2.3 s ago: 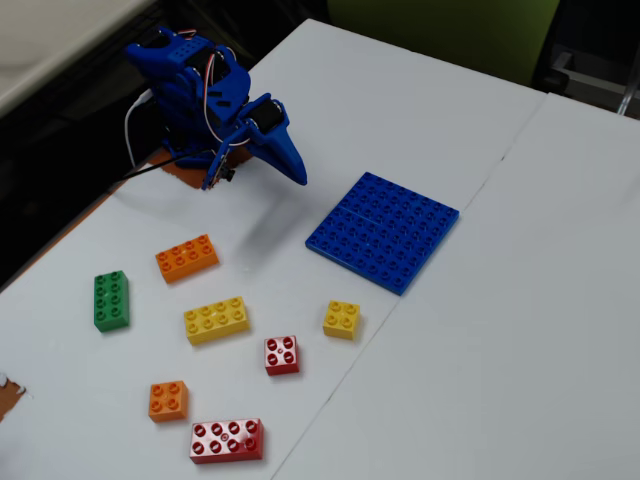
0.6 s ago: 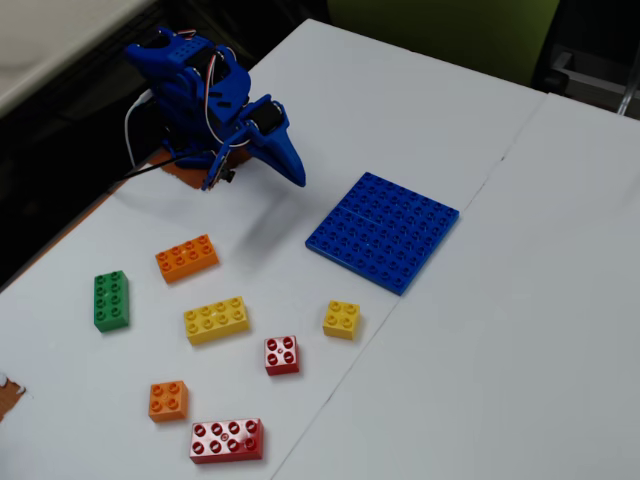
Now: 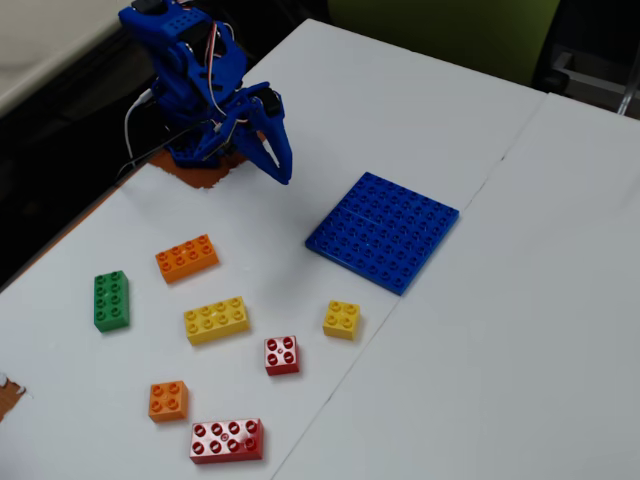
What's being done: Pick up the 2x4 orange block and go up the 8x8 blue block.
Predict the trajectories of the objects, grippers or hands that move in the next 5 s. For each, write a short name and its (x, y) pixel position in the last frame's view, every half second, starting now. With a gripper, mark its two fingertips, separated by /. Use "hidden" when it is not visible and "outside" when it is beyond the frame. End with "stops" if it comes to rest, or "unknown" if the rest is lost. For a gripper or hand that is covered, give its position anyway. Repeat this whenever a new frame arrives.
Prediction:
gripper: (289, 182)/(289, 182) (248, 195)/(248, 195) (203, 213)/(206, 210) (174, 227)/(177, 218) (169, 254)/(178, 230) (180, 269)/(191, 238) (185, 274)/(197, 239) (186, 280)/(194, 255) (186, 281)/(193, 259) (186, 282)/(193, 262) (185, 283)/(192, 264)

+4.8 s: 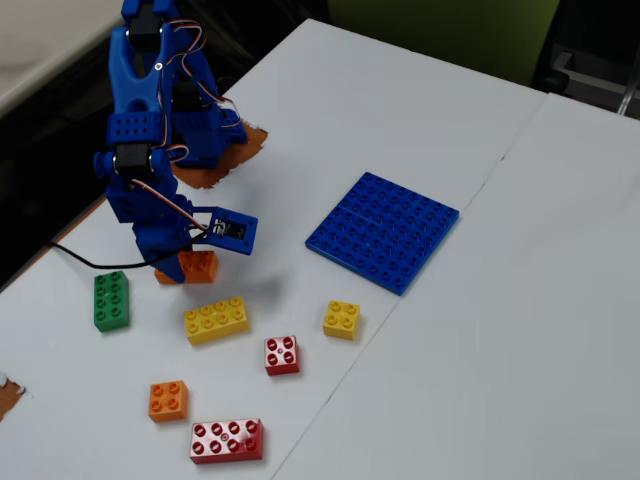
orange 2x4 brick: (185, 267) (185, 255) (213, 229) (262, 207) (308, 194) (346, 189) (364, 189) (375, 188) stops
gripper: (186, 283)/(192, 264) (179, 277)/(186, 259) (208, 243)/(215, 225) (252, 221)/(269, 206) (298, 208)/(317, 193) (334, 202)/(352, 188) (363, 209)/(381, 194) stops

